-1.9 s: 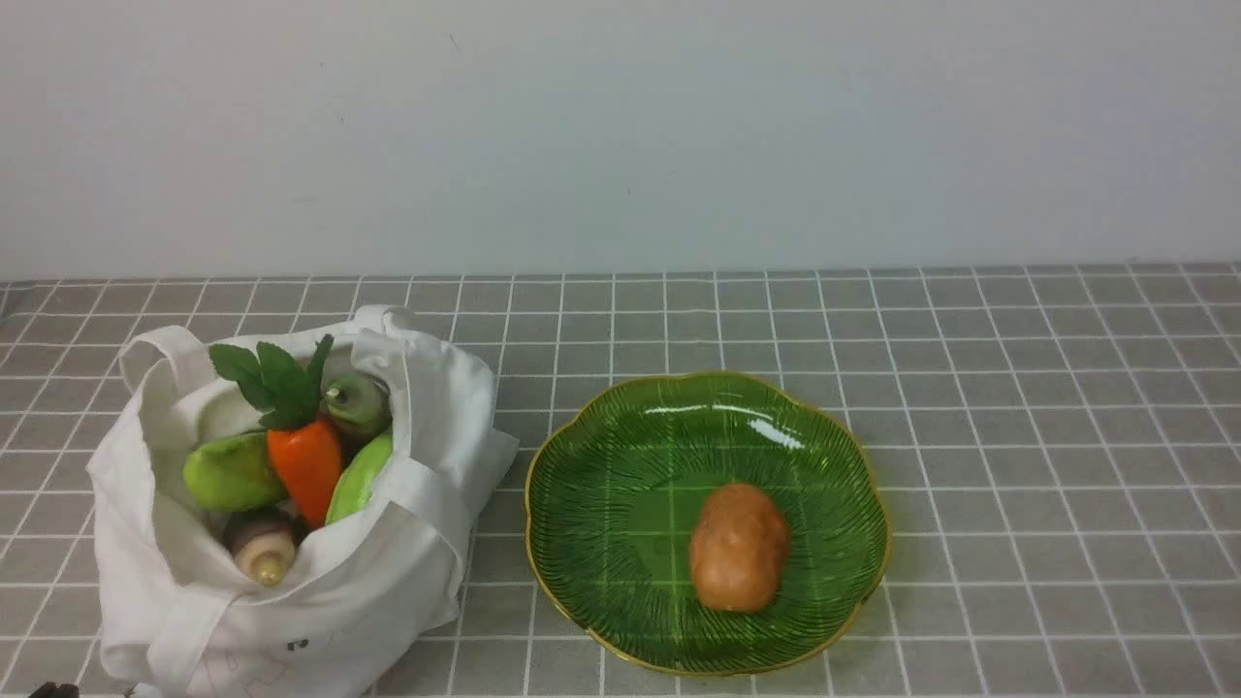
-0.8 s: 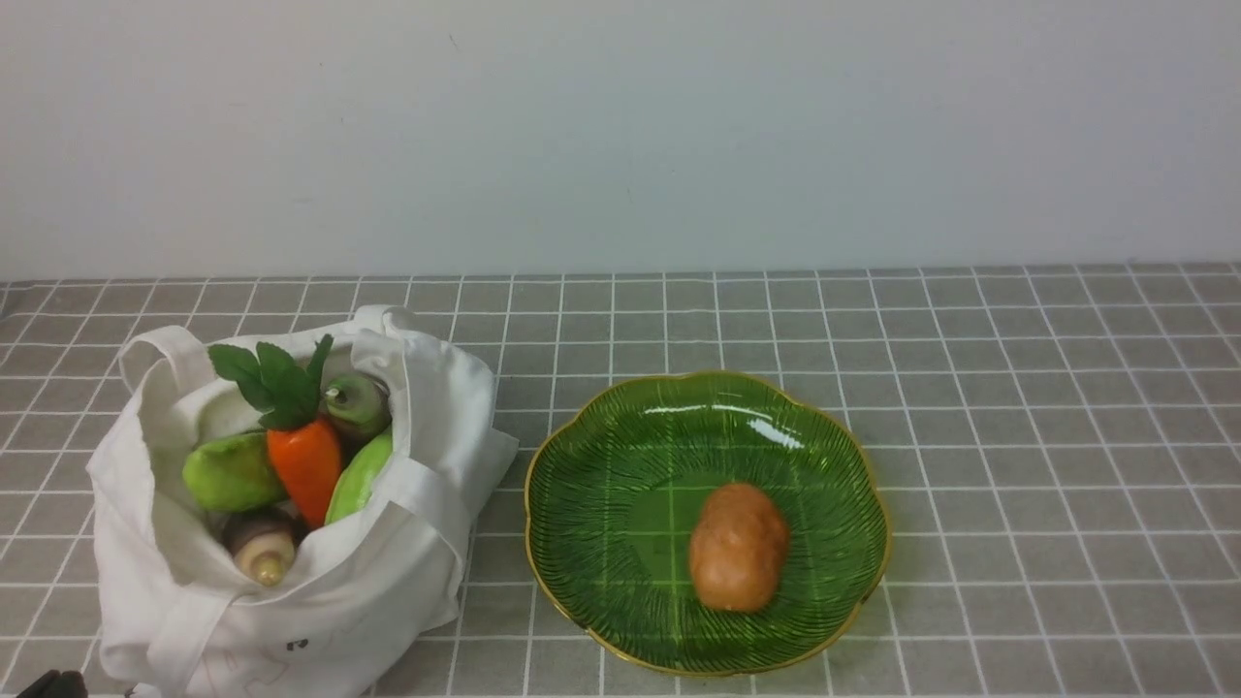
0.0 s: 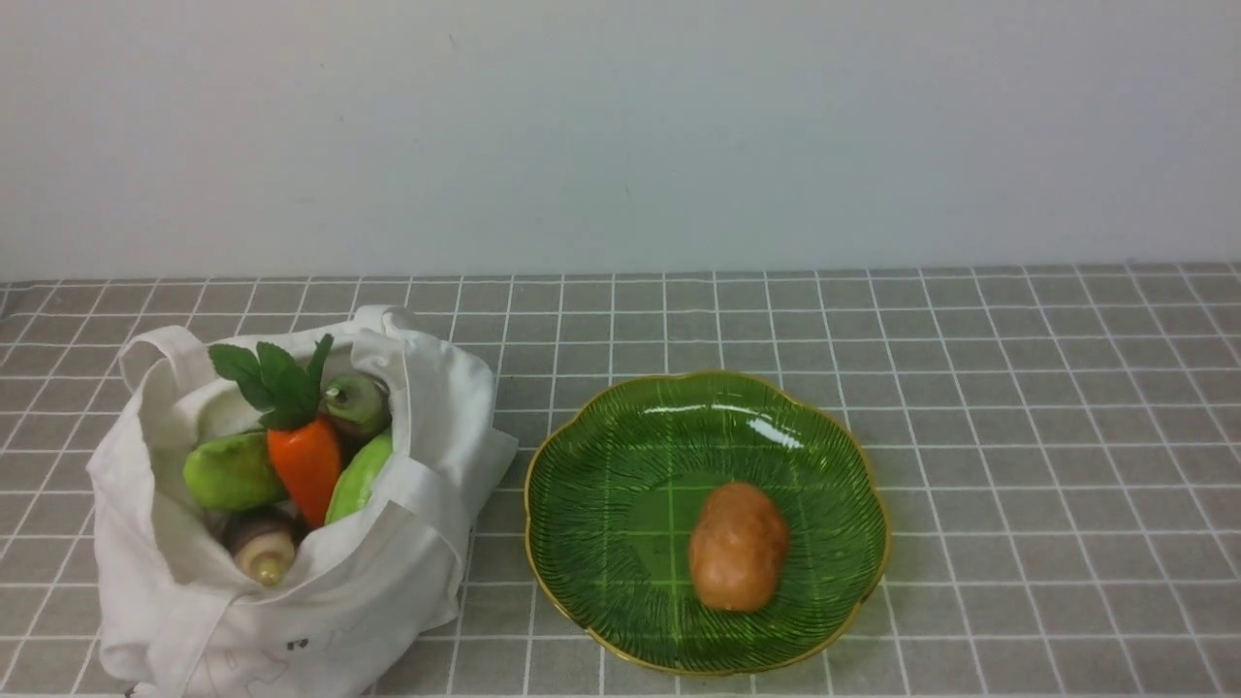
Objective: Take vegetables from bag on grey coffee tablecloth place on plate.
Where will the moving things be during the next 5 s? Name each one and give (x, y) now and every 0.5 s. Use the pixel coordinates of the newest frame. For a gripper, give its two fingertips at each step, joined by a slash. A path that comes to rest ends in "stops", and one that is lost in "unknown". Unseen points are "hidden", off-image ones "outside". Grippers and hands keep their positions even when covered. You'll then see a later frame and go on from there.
purple eggplant with green stem: (357, 411) (357, 411) (357, 411) hidden (372, 397) (324, 352) (315, 377) (330, 400) stops
orange carrot with green leaves: (293, 434) (293, 434) (293, 434) (293, 438) (301, 430) (261, 402) (252, 410) (258, 429) stops
robot's left gripper: outside (238, 432)/(238, 432) (273, 403)/(325, 423) (318, 382)/(383, 404) (343, 371)/(370, 377) (269, 318)/(301, 332) (257, 332)/(289, 347) (283, 362)/(319, 376) (264, 336)/(351, 361) (292, 301)/(360, 322) (279, 378)/(344, 398)

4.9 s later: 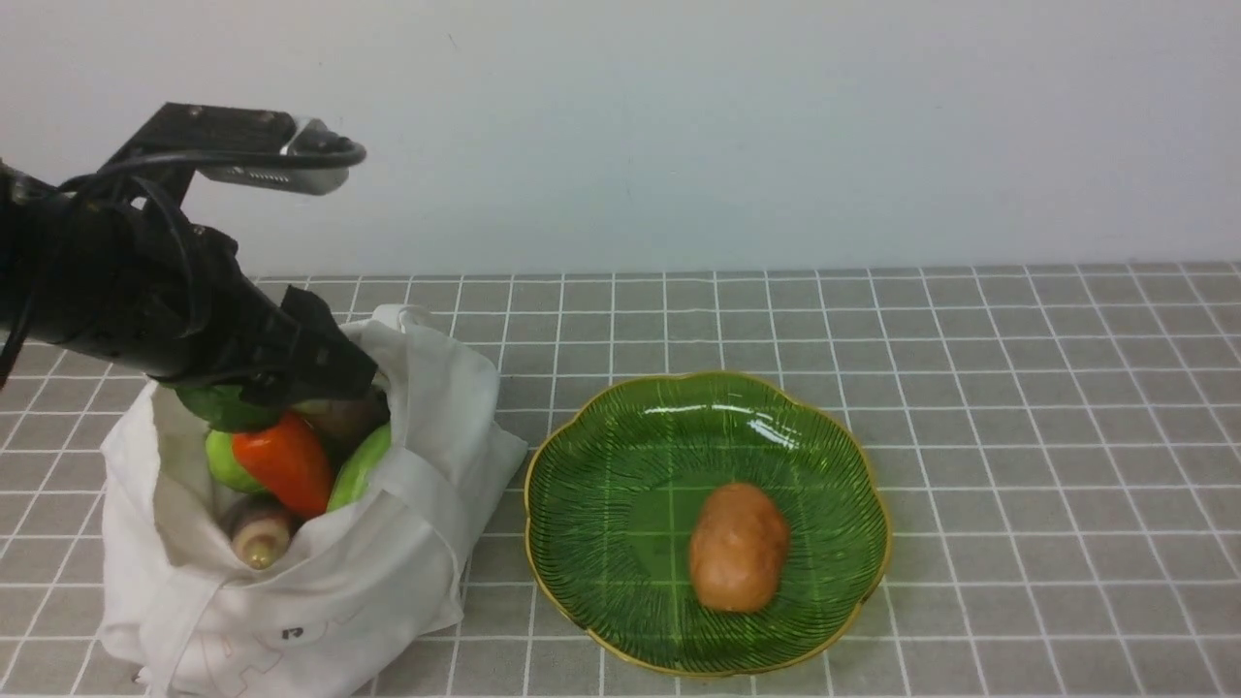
purple eggplant with green stem: (333, 403) (340, 397) (338, 365) (354, 269) (465, 302) (585, 419) (634, 486) (644, 558) stops
orange carrot with green leaves: (260, 430) (265, 437) (276, 430) (293, 418) stops
robot's left gripper: (297, 362)/(361, 381) (279, 391)/(327, 404) (296, 340)/(324, 346) (235, 255)/(268, 266) (365, 320)/(390, 332) (571, 395)/(598, 412) (609, 435)/(664, 464) (597, 342)/(628, 363) (352, 184)/(352, 184) (119, 276)/(119, 276) (15, 293)/(15, 293)

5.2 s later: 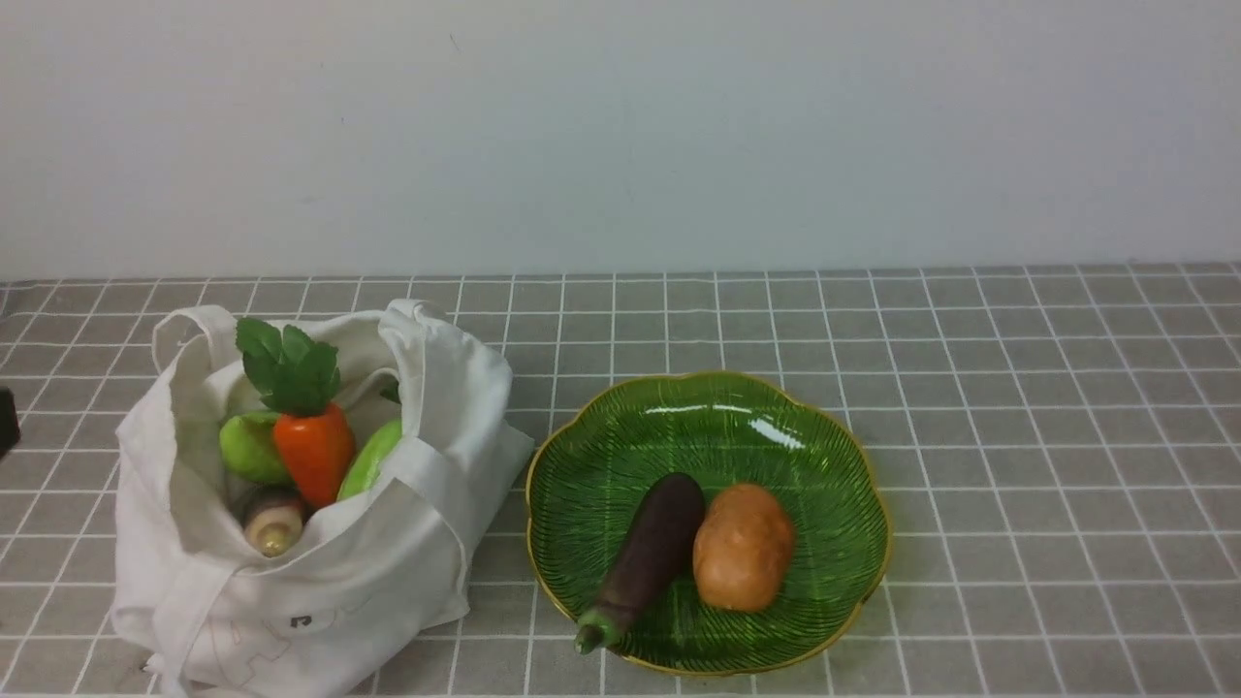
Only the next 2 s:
robot's left gripper: (3, 417)/(3, 417) outside outside stops

